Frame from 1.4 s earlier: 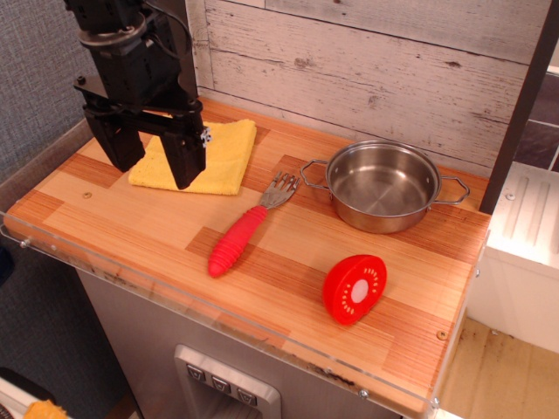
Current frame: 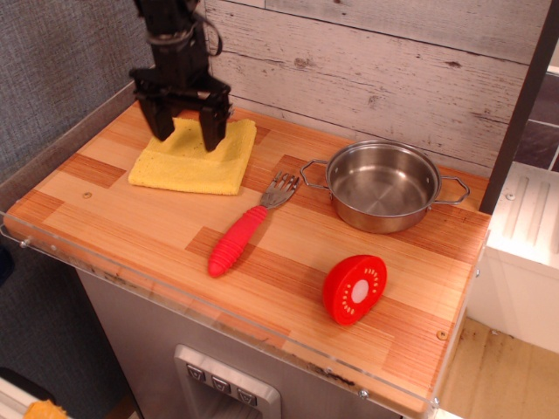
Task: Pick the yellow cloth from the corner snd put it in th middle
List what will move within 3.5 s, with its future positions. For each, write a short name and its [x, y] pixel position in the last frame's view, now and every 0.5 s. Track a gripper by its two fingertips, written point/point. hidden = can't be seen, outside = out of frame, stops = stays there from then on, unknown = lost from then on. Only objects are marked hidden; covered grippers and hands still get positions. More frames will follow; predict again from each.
yellow cloth: [197, 156] [197, 156] [197, 157] [196, 177] [177, 205] [169, 216] stops
black robot gripper: [163, 138]/[211, 148] [158, 151]/[206, 162] [160, 153]/[204, 167] [159, 168]/[202, 186] [141, 188]/[179, 215] [137, 188]/[174, 216] [141, 175]/[182, 200] [143, 153]/[187, 177]

